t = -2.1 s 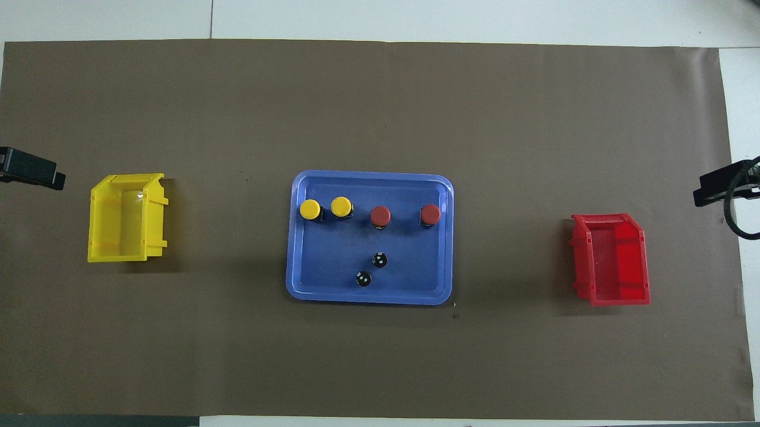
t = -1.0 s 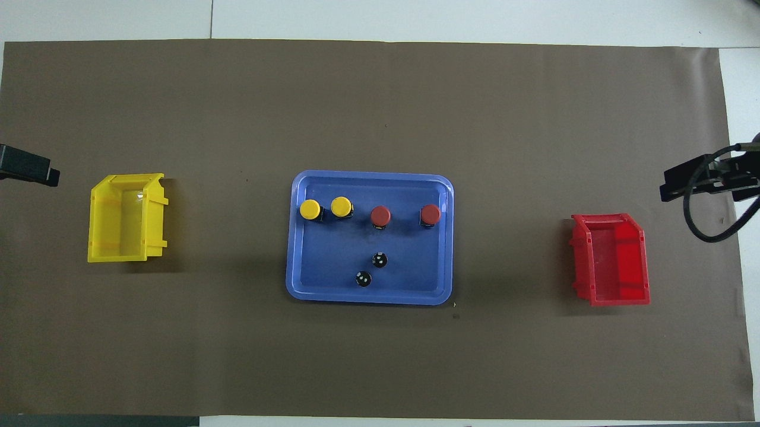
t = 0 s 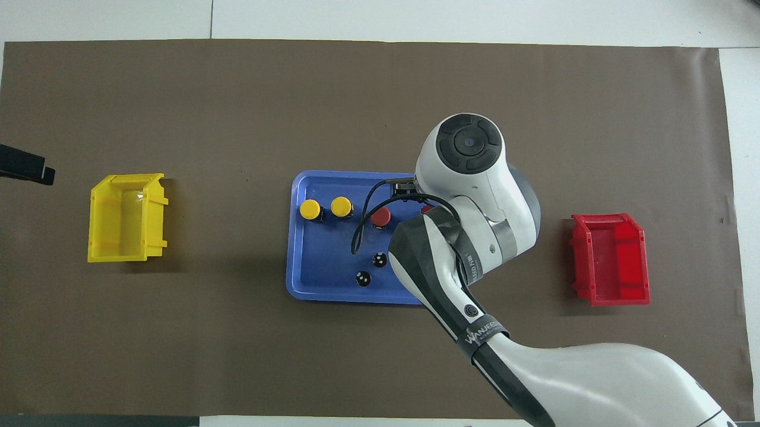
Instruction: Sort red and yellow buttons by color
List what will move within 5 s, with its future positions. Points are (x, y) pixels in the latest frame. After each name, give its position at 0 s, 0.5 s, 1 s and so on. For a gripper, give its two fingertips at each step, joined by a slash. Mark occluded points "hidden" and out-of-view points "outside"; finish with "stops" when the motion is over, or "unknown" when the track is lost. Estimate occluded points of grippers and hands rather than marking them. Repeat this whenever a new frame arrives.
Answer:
red push button: (430, 216) (430, 216) (430, 216) (430, 216) (513, 194) (607, 240) (615, 261) (621, 270) (619, 277) (614, 282) (614, 282)
yellow push button: (311, 210) (311, 210) (311, 210) (311, 210) (311, 210) (311, 210) (311, 210) (312, 210) (313, 210) (306, 209) (194, 203)
robot's left gripper: (46, 175)/outside (62, 182)/outside (193, 183)/(137, 182) (282, 190)/(236, 195) (320, 200)/(278, 206) (322, 206)/(287, 211) (327, 207)/(297, 211) (325, 206)/(298, 210) (321, 205)/(301, 208) (315, 204)/(295, 206) (208, 194)/(184, 196)
robot's right gripper: (450, 197)/(407, 197) (450, 211)/(414, 212) (446, 209)/(414, 209) (441, 209)/(421, 209) (519, 184)/(496, 186) (633, 230)/(611, 232) (640, 254)/(618, 256) (639, 265)/(618, 266) (627, 272)/(608, 273) (630, 274)/(603, 276) (642, 264)/(613, 266)

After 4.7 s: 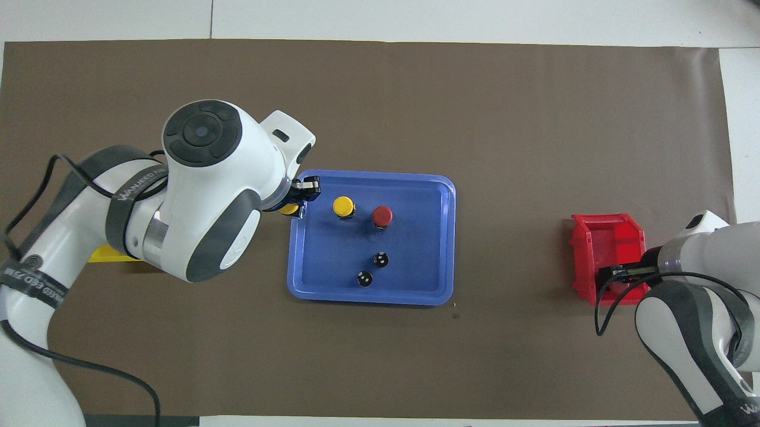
red push button: (381, 217) (381, 217) (381, 217) hidden hidden hidden hidden hidden hidden (619, 229) (620, 240)
yellow push button: (290, 206) (128, 200) (104, 217) (109, 232) (120, 237) stops
robot's left gripper: (299, 199)/(277, 203) (127, 190)/(104, 191) (90, 213)/(68, 217) (112, 225)/(92, 230) (125, 229)/(105, 233) (129, 228)/(109, 232) (132, 223)/(98, 229) (107, 208)/(57, 215) (56, 196)/outside (82, 192)/(17, 186) (79, 190)/(12, 185)
robot's right gripper: (632, 273)/(602, 275) (648, 245)/(616, 248) (514, 182)/(475, 182) (396, 194)/(362, 193) (397, 206)/(365, 204) (399, 213)/(368, 212) (397, 214)/(370, 213) (400, 209)/(381, 209) (573, 190)/(550, 191) (640, 221)/(619, 225) (642, 230)/(623, 234)

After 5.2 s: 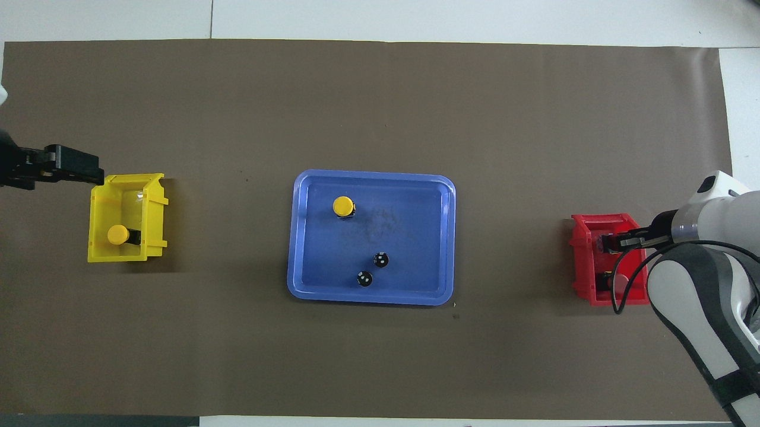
yellow push button: (344, 208) (344, 208) hidden hidden hidden hidden (216, 174) (113, 161) (107, 173) (117, 189) (124, 195)
robot's left gripper: (93, 177)/(26, 181) (292, 201)/(240, 204) (372, 215)/(327, 219) (363, 205)/(322, 210) (353, 205)/(328, 208) (342, 201)/(322, 204) (216, 164)/(193, 169) (109, 155)/(87, 157) (106, 169)/(85, 166) (114, 186)/(93, 185) (125, 193)/(105, 191)
robot's right gripper: (632, 234)/(613, 238) (623, 241)/(605, 245) (618, 243)/(598, 248) (631, 233)/(608, 238) (673, 208)/(631, 216) outside/(706, 190) outside/(719, 188) outside/(717, 190) outside/(715, 191) (756, 185)/(689, 192) (753, 185)/(686, 193)

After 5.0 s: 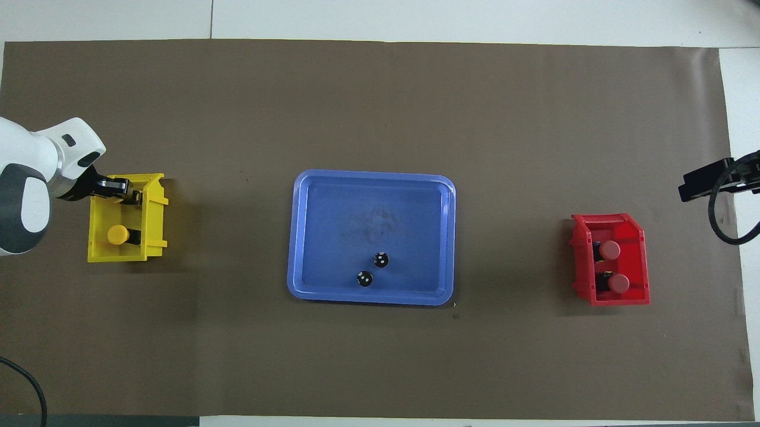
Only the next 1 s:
robot's left gripper: (126, 193)/(106, 192) (132, 191)/(99, 188) (120, 186)/(72, 181)

